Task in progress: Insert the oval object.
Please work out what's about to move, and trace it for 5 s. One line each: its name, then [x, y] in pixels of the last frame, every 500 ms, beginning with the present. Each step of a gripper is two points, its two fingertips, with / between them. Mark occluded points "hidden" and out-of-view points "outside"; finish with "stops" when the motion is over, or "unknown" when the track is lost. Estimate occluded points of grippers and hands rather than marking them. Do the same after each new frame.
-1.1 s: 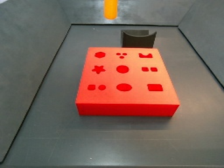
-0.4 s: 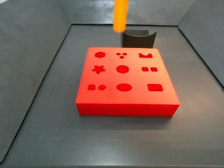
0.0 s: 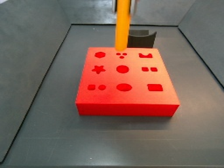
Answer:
orange oval peg: [123, 24] [121, 36] [121, 45] [126, 54] [131, 59] [133, 61] [130, 65] [126, 70] [125, 74] hidden hidden
robot gripper: [115, 12]/[132, 14] [113, 27]/[130, 32] [116, 37]/[127, 44] [122, 44]/[130, 53] [128, 49]/[133, 58] [133, 51]/[135, 61] [130, 55]/[130, 65] [126, 60]/[126, 70] [125, 64]/[125, 73] [125, 71]/[124, 81] [124, 80]/[123, 89]

